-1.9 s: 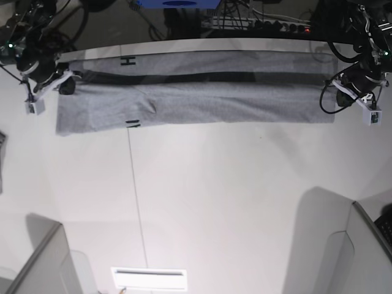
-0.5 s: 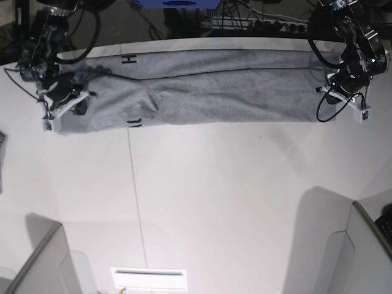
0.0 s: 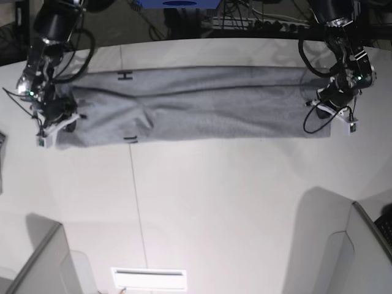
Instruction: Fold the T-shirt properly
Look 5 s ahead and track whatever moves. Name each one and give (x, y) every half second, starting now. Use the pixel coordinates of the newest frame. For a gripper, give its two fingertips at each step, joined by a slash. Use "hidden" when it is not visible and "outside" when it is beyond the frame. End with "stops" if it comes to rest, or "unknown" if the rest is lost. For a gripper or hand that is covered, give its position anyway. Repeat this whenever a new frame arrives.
grey printed T-shirt: (193, 105) (190, 113) (190, 115) (190, 115) (190, 115) (190, 115) (196, 115) (217, 115) (220, 116) (202, 115) (195, 115)
robot's left gripper: (318, 112)/(318, 112) (326, 144)/(326, 144) (353, 116)/(353, 116) (353, 108)/(353, 108) (350, 112)/(329, 121) (325, 120)/(306, 128) (317, 115)/(314, 116) (350, 120)/(348, 121) (333, 124)/(330, 124) (282, 120)/(279, 119) (250, 117)/(247, 116)
robot's right gripper: (70, 130)/(70, 130) (54, 158)/(54, 158) (78, 117)/(78, 117) (74, 128)/(74, 128) (80, 122)/(80, 122) (80, 121)/(79, 121) (80, 122)/(79, 122) (86, 119)/(85, 119) (91, 122)/(91, 122) stops

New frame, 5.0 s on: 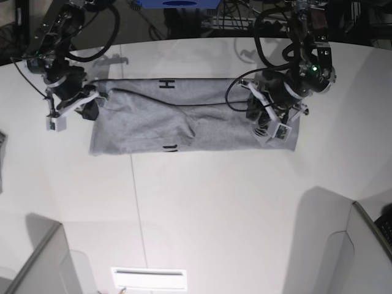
robot's left gripper: (248, 119)/(245, 117) (238, 127)/(235, 126) (230, 125)/(227, 124) (222, 122)/(219, 121) (223, 123)/(220, 121) (219, 125)/(216, 123) (220, 125)/(217, 123) (227, 133)/(204, 122) (230, 144)/(211, 136) (282, 125)/(282, 125) (283, 119)/(283, 119)
robot's right gripper: (91, 122)/(91, 122) (91, 122)/(91, 122) (91, 122)/(91, 122) (91, 122)/(91, 122) (91, 122)/(91, 122) (92, 122)/(91, 122) (92, 122)/(91, 122) (91, 122)/(91, 122) (88, 125)/(88, 124) (87, 129)/(86, 129) (87, 129)/(86, 129)

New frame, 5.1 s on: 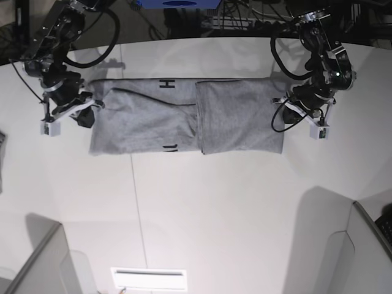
robot's left gripper: (285, 121)/(285, 121) (281, 122)/(281, 122) (344, 115)/(344, 115) (368, 90)/(368, 90) (367, 92)/(367, 92) (367, 91)/(367, 91) (374, 94)/(374, 94) (369, 95)/(369, 95) stops
robot's right gripper: (87, 129)/(86, 129) (86, 127)/(86, 127) (90, 125)/(90, 125) (102, 131)/(97, 129) (102, 146)/(97, 144) (98, 143)/(94, 142) (117, 145)/(102, 138) (78, 138)/(65, 129) (101, 128)/(90, 119) (126, 127)/(115, 120) (120, 124)/(114, 120)

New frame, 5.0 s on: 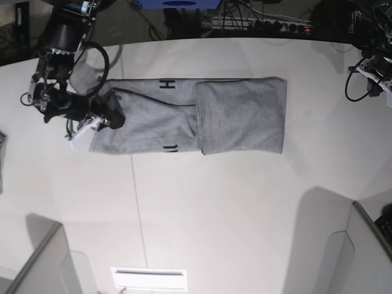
grey printed T-shirt: (191, 115) (191, 115) (190, 115) (192, 115) (206, 116) (219, 118) (225, 116) (230, 115) (236, 115) (241, 114) (246, 114)
robot's left gripper: (370, 94)/(370, 94) (370, 94)/(370, 94) (371, 94)/(371, 94) (371, 94)/(371, 94) (372, 93)/(372, 93) (376, 85)/(376, 85) (362, 89)/(362, 89) (362, 88)/(362, 88) (362, 88)/(362, 88) (362, 88)/(362, 88) (365, 85)/(365, 85)
robot's right gripper: (120, 124)/(114, 120) (118, 121)/(117, 121) (105, 130)/(104, 129) (127, 143)/(125, 142) (160, 138)/(158, 138) (203, 136)/(201, 136) (231, 141)/(229, 141) (249, 125)/(247, 126) (244, 127)/(241, 127) (267, 122)/(250, 125) (305, 108)/(290, 119)

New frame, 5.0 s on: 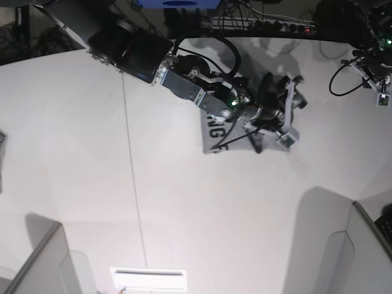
grey printed T-shirt: (246, 114) (250, 114) (253, 113) (255, 113) (255, 113) (258, 112) stops
robot's left gripper: (365, 85)/(365, 85) (363, 83)/(363, 83) (382, 87)/(382, 87) (391, 85)/(391, 85) outside outside outside (377, 87)/(377, 87) (334, 108)/(326, 106) (323, 112)/(293, 108) (323, 118)/(291, 113)
robot's right gripper: (305, 108)/(290, 119) (309, 112)/(299, 121) (282, 95)/(282, 95) (287, 84)/(276, 94) (287, 85)/(287, 86) (311, 98)/(311, 99) (312, 97)/(311, 97) (327, 77)/(322, 86) (224, 137)/(224, 137) (213, 120)/(213, 120) (214, 117)/(214, 117)

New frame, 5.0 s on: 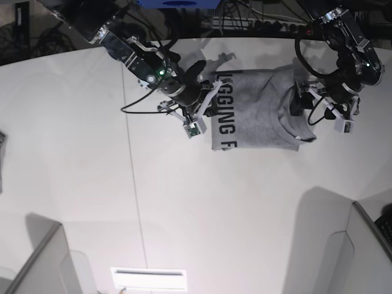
grey printed T-shirt: (258, 109) (258, 111) (236, 112) (212, 105) (194, 118) (193, 121) stops
navy and white striped garment: hidden hidden hidden hidden hidden hidden (200, 288) (181, 285) stops
robot's left gripper: (323, 118)/(291, 113) (293, 123)/(266, 120) (253, 128)/(250, 125) (220, 134)/(219, 129) (192, 145)/(192, 139) (188, 145)/(189, 140) (186, 153)/(188, 140) (181, 226)/(173, 204) (255, 118)/(255, 118) outside outside
robot's right gripper: (214, 117)/(214, 117) (216, 117)/(216, 117) (134, 113)/(133, 113) (85, 100)/(85, 100) (85, 85)/(85, 85) (86, 87)/(86, 87) (87, 87)/(87, 87) (87, 87)/(87, 87) (78, 71)/(78, 71) outside outside

